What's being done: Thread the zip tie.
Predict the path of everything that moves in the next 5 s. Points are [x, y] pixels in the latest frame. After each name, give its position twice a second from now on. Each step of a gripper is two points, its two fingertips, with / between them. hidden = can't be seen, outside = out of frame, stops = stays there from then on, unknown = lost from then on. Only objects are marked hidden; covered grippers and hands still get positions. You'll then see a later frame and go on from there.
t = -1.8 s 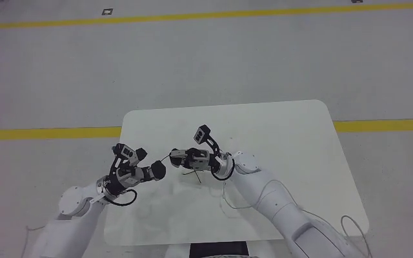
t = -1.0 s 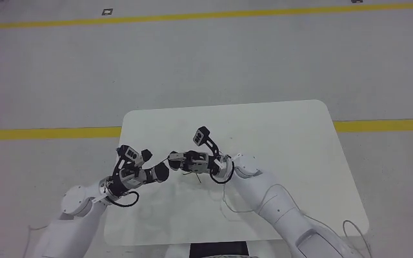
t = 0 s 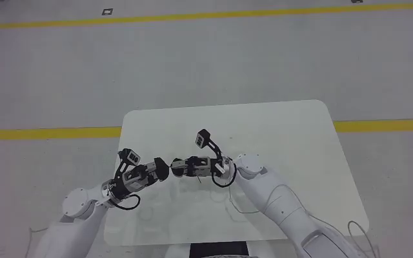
black zip tie: [159, 169] [159, 169] [160, 170] [160, 170] [160, 171] [160, 172] [160, 172] [160, 172] [160, 172] [156, 172] [144, 168]
robot's left gripper: [167, 166]/[161, 160] [167, 167]/[164, 162] [170, 171]/[166, 166] [168, 169]/[167, 166] [168, 168]/[168, 167] [168, 168]/[168, 168] [170, 170]/[167, 165] [169, 168]/[169, 168] [168, 168]/[168, 167] [164, 166]/[164, 166] [152, 162]/[152, 162]
robot's right gripper: [169, 166]/[169, 166] [169, 168]/[169, 168] [170, 165]/[170, 165] [170, 167]/[170, 167] [169, 168]/[169, 168] [170, 169]/[170, 169] [170, 170]/[170, 170] [170, 170]/[170, 170] [175, 160]/[175, 171] [186, 146]/[183, 164] [186, 146]/[183, 164]

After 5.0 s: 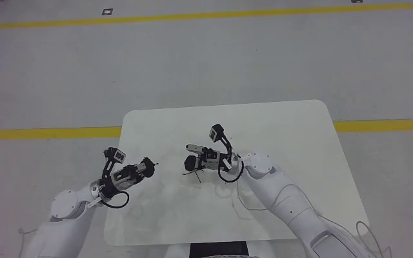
black zip tie: [144, 168] [137, 168] [130, 168] stops
robot's left gripper: [152, 162]/[152, 162] [137, 163]/[137, 163] stops
robot's right gripper: [186, 146]/[183, 164] [186, 146]/[183, 164] [170, 159]/[194, 159] [170, 162]/[198, 157] [169, 178]/[199, 165] [168, 180]/[198, 166] [166, 181]/[196, 167] [169, 182]/[199, 167] [172, 179]/[195, 167] [182, 175]/[194, 169] [186, 175]/[193, 171]

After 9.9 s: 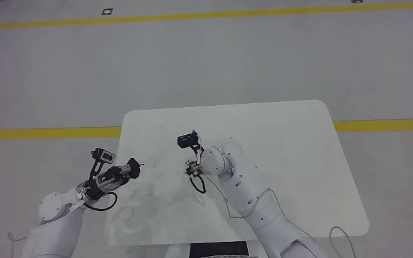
black zip tie: [130, 168] [130, 168] [130, 168] [130, 168] [130, 168] [127, 164] [118, 156] [114, 155] stops
black zip tie: [190, 172] [184, 169] [176, 160] [167, 142] [162, 130] [160, 128] [156, 124] [155, 122] [150, 123] [144, 125] [140, 126]
robot's left gripper: [137, 163]/[137, 163] [137, 163]/[137, 163] [137, 163]/[137, 163] [137, 163]/[137, 163] [137, 163]/[137, 163] [131, 158]/[131, 158] [123, 148]/[122, 148] [122, 147]/[122, 147] [118, 146]/[118, 146] stops
robot's right gripper: [188, 172]/[188, 171] [175, 165]/[176, 165] [175, 165]/[176, 165] [164, 137]/[164, 137] [159, 128]/[160, 128] [160, 127]/[160, 127] [154, 120]/[154, 120] [154, 119]/[154, 119] [150, 118]/[150, 118] [144, 121]/[144, 121] [135, 125]/[136, 125]

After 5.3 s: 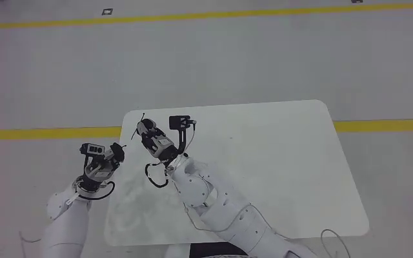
black zip tie: [137, 126] [133, 131] [131, 132] [131, 132] [131, 134] [133, 133] [133, 131] [134, 131] [139, 130] [165, 124] [181, 126]
robot's right gripper: [136, 123]/[136, 123] [131, 127]/[132, 127] [129, 128]/[129, 128] [129, 128]/[130, 128] [129, 130]/[129, 130] [131, 130]/[131, 130] [131, 128]/[131, 128] [132, 127]/[132, 127] [132, 127]/[132, 127] [162, 121]/[163, 121] [179, 123]/[179, 123]

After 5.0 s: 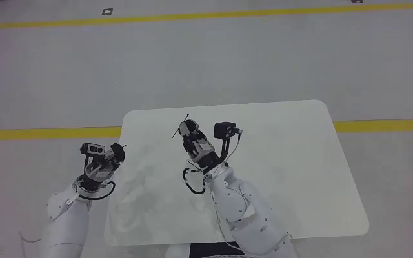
black zip tie: [114, 154] [145, 150] [146, 150] [148, 150] [152, 148] [159, 144] stops
robot's left gripper: [119, 145]/[119, 145] [150, 143]/[150, 143] [155, 145]/[155, 145] [155, 145]/[155, 145] [159, 143]/[158, 142] [166, 138]/[166, 138] stops

